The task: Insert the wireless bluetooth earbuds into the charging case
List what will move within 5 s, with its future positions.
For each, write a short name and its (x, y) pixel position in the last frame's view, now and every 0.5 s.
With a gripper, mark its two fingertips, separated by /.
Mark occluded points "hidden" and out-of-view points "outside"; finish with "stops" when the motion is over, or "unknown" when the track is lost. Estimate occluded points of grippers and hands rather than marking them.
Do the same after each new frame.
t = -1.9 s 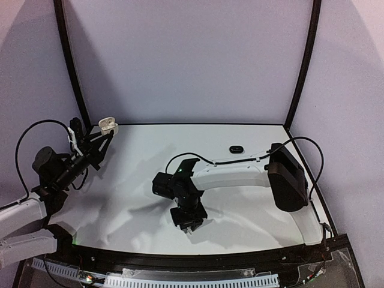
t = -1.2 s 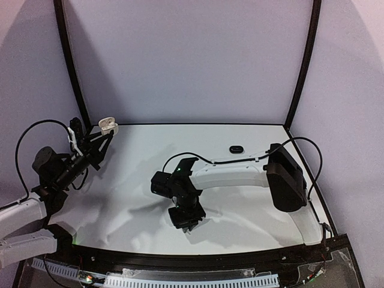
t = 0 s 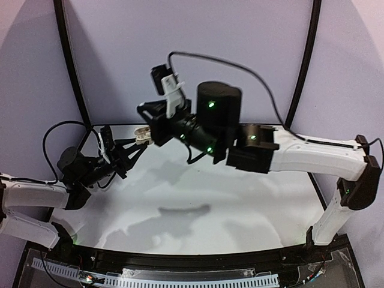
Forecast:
white charging case: (144, 136) (142, 142) (141, 143) (140, 143) (141, 142) (142, 143) (142, 143) (144, 143) (144, 145) (143, 142) (144, 139)
white earbud: (142, 105) (134, 108) (131, 122) (134, 133) (136, 134) hidden hidden (140, 117) (140, 130) (142, 133) (142, 132)
left gripper: (148, 143)/(140, 140) (145, 150)/(138, 144) (144, 151)/(137, 145) (143, 151)/(137, 145) (144, 150)/(137, 145) (145, 151)/(138, 146) (145, 151)/(138, 145) (147, 150)/(139, 146) (148, 151)/(140, 146) (148, 149)/(140, 144) (148, 146)/(140, 141)
right gripper: (138, 109)/(141, 106) (130, 113)/(133, 110) (128, 126)/(131, 123) (131, 138)/(134, 135) (133, 139)/(136, 135) (135, 139)/(138, 137) (135, 141)/(138, 138) (136, 126)/(139, 123) (136, 135)/(139, 132) (139, 136)/(143, 133) (141, 133)/(144, 131)

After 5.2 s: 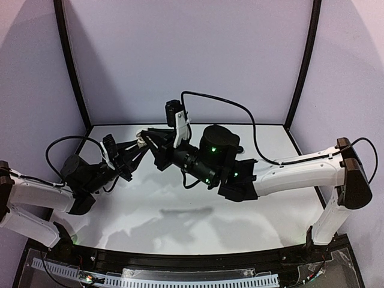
white earbud: (142, 133) hidden hidden hidden hidden hidden hidden hidden hidden hidden (144, 143)
right gripper: (141, 134)/(144, 132) (139, 136)/(142, 134) (139, 136)/(142, 134) (138, 135)/(141, 133) (137, 135)/(140, 134) (136, 136)/(139, 135) (135, 137)/(139, 136) (133, 139)/(142, 135) (131, 141)/(146, 133) (129, 133)/(146, 122) (146, 95)/(154, 91)

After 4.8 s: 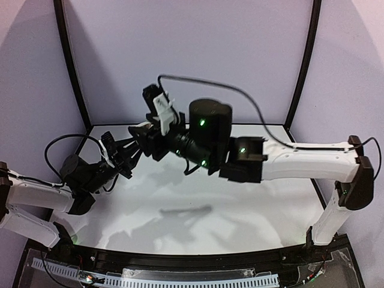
white charging case: (144, 132) (146, 141) (143, 138) (145, 117) (150, 109) (152, 108) (152, 108) (180, 125) (208, 142) (230, 155) (237, 160)
left gripper: (146, 141)/(139, 137) (148, 150)/(140, 143) (147, 145)/(139, 139) (146, 121)/(139, 120) (149, 111)/(143, 112) (151, 110)/(146, 111) (150, 109)/(144, 110) (148, 112)/(142, 112) (146, 114)/(139, 113) stops
right gripper: (128, 128)/(146, 116) (147, 97)/(151, 95) (136, 128)/(142, 123) (155, 99)/(168, 87) (162, 100)/(170, 90) (159, 101)/(161, 95) (154, 105)/(156, 102) (181, 123)/(183, 119) (207, 140)/(209, 136) (229, 155)/(230, 149) (236, 159)/(237, 154)

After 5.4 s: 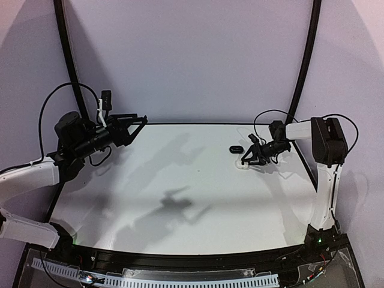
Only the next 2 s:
left gripper: (146, 118)/(137, 115) (146, 118)/(137, 115) (146, 117)/(137, 115) (133, 127)/(124, 126) (101, 150)/(95, 152)
right gripper: (242, 163)/(243, 158) (240, 159)/(246, 160) (239, 156)/(247, 159) (250, 155)/(261, 157) (276, 156)/(293, 155)

